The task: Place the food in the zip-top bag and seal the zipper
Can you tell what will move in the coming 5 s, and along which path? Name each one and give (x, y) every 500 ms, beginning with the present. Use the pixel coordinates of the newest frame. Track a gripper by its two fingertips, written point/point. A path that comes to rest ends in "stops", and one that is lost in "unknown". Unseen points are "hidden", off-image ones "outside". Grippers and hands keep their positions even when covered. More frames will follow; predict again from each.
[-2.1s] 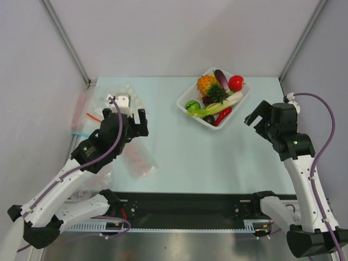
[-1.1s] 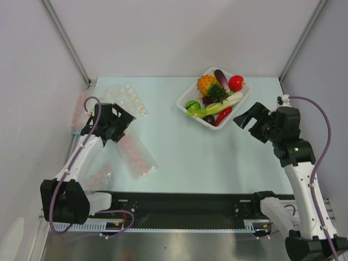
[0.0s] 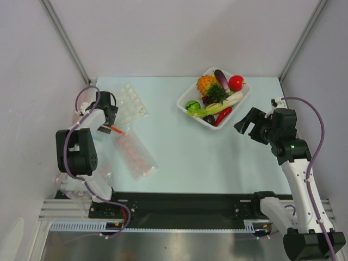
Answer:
clear zip-top bag with orange zipper: (102, 129) (103, 129) (102, 122) (103, 117) (117, 112) (165, 122) (174, 128) (176, 127) (179, 127) (181, 127) (183, 126)
robot's left gripper: (109, 129)/(113, 115) (112, 128)/(113, 124) (103, 115)/(103, 115) (98, 110)/(98, 110) (123, 99)/(123, 99) (170, 117)/(170, 117) (185, 124)/(185, 124) (186, 124)/(186, 124) (188, 124)/(188, 124) (190, 124)/(190, 124) (188, 126)/(193, 123)
robot's right gripper: (236, 125)/(251, 132) (235, 124)/(250, 131) (230, 122)/(243, 128) (223, 128)/(235, 132) (217, 132)/(228, 135) (194, 126)/(204, 125) (188, 131)/(197, 128) (187, 136)/(196, 132) (191, 134)/(196, 132) (191, 135)/(197, 133) (195, 134)/(195, 134)

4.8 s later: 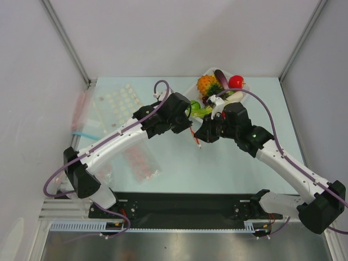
clear zip-top bag with orange zipper: (183, 126) (183, 126) (185, 126) (185, 126) (186, 126) (185, 127) (182, 133) (183, 136) (184, 136) (185, 136) (187, 137)
robot's left gripper: (190, 125)/(191, 125) (179, 128)/(196, 121) (173, 126)/(189, 121) (176, 118)/(190, 114) (180, 119)/(190, 116) (182, 117)/(182, 117) (187, 119)/(187, 119) (191, 123)/(191, 123) (191, 124)/(191, 124) (192, 124)/(192, 124) (187, 125)/(189, 125)
robot's right gripper: (195, 134)/(195, 134) (196, 133)/(196, 133) (197, 134)/(197, 134) (197, 134)/(197, 134) (197, 134)/(197, 134) (196, 134)/(197, 134) (193, 131)/(200, 129) (192, 130)/(200, 128) (193, 127)/(201, 124) (193, 127)/(199, 126) (197, 127)/(197, 127)

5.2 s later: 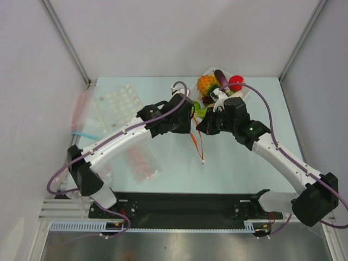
clear zip-top bag with orange zipper: (189, 138) (189, 139) (186, 134) (182, 130) (176, 129) (169, 124) (164, 118) (160, 115) (162, 114) stops
robot's left gripper: (183, 128)/(190, 128) (187, 130)/(188, 130) (176, 124)/(176, 124) (161, 120)/(161, 120) (155, 115)/(155, 115) (162, 113)/(162, 113) (155, 104)/(155, 104) (154, 101)/(154, 101) (156, 101)/(156, 101) (159, 101)/(159, 101) (161, 102)/(161, 102)
robot's right gripper: (197, 127)/(197, 127) (197, 127)/(197, 127) (207, 127)/(207, 127) (210, 128)/(211, 128) (192, 122)/(203, 122) (189, 111)/(201, 109) (205, 97)/(220, 99) (211, 89)/(227, 90) (210, 88)/(225, 88) (207, 98)/(218, 98) (209, 101)/(213, 101)

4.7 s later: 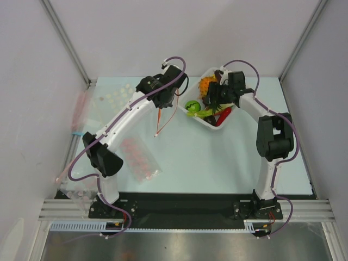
clear zip-top bag with orange zipper: (164, 114) (164, 115) (167, 115) (172, 118) (174, 121) (174, 121) (175, 117) (179, 111) (181, 115) (177, 118) (181, 120)
toy pineapple: (211, 92) (209, 89) (210, 87) (207, 107) (202, 119) (201, 124) (198, 130) (194, 130) (195, 125) (191, 125) (191, 121)
robot's left gripper: (160, 102)/(160, 102) (161, 102)/(161, 102) (164, 102)/(164, 102) (173, 106)/(173, 106) (181, 110)/(181, 110) (184, 111)/(184, 111) (191, 114)/(191, 114) (198, 123)/(198, 123) (197, 127)/(197, 127) (199, 131)/(199, 131) (204, 127)/(204, 127)
robot's right gripper: (205, 101)/(217, 101) (212, 98)/(213, 98) (214, 98)/(215, 98) (212, 118)/(213, 118) (208, 129)/(208, 129) (207, 134)/(207, 134) (204, 141)/(205, 140) (202, 138)/(203, 138) (205, 132)/(206, 132) (200, 132)/(200, 132) (200, 133)/(201, 133)

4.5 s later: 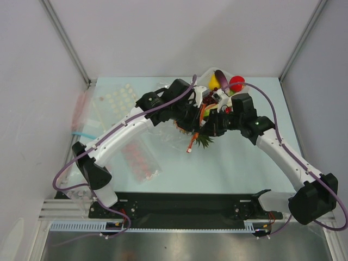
clear zip-top bag with orange zipper: (177, 119) (181, 120) (185, 121) (189, 126) (201, 139) (202, 144) (199, 145) (192, 143) (194, 140) (190, 132) (181, 126)
toy pineapple: (190, 125) (191, 121) (191, 117) (191, 118) (198, 143) (196, 150) (192, 153) (183, 150) (187, 148) (184, 139) (177, 133)
robot's left gripper: (199, 131)/(199, 131) (204, 128)/(204, 128) (206, 137)/(206, 137) (211, 135)/(211, 135) (201, 130)/(201, 130) (195, 127)/(195, 127) (191, 127)/(191, 127) (190, 125)/(190, 125) (189, 124)/(189, 124) (180, 114)/(180, 114) (166, 116)/(166, 116)
robot's right gripper: (199, 132)/(200, 132) (201, 133)/(201, 133) (202, 124)/(202, 124) (199, 124)/(199, 124) (197, 125)/(204, 124) (204, 116)/(214, 114) (208, 127)/(219, 127) (211, 134)/(221, 134) (213, 139)/(216, 138) (207, 123)/(207, 123) (196, 110)/(208, 110)

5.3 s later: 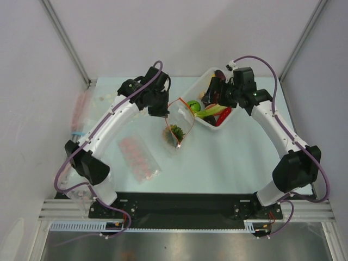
clear zip-top bag with orange zipper: (178, 126) (168, 125) (164, 125) (171, 126) (174, 126) (174, 125) (179, 123) (181, 123) (179, 122) (178, 123) (176, 125)
toy pineapple: (174, 134) (161, 133) (156, 132) (164, 132) (167, 133) (167, 133) (173, 131) (177, 132) (174, 133) (171, 134) (169, 135)
small green toy watermelon: (192, 107) (192, 107) (193, 107) (192, 106) (193, 100) (197, 94) (190, 101) (179, 110) (176, 114) (173, 116) (171, 118)
robot's left gripper: (166, 116)/(166, 116) (157, 111)/(157, 111) (155, 109)/(155, 109) (160, 110)/(160, 110) (163, 110)/(163, 110) (168, 110)/(168, 110) (172, 106)/(172, 106) (171, 110)/(171, 110) (169, 109)/(169, 109) (165, 111)/(165, 111) (164, 112)/(164, 112)
robot's right gripper: (204, 100)/(220, 103) (206, 89)/(221, 96) (195, 102)/(209, 103) (187, 109)/(200, 107) (190, 107)/(199, 106) (198, 91)/(208, 89) (192, 108)/(201, 105) (179, 111)/(188, 109) (175, 113)/(190, 110) (200, 87)/(218, 88) (222, 84)/(240, 90)

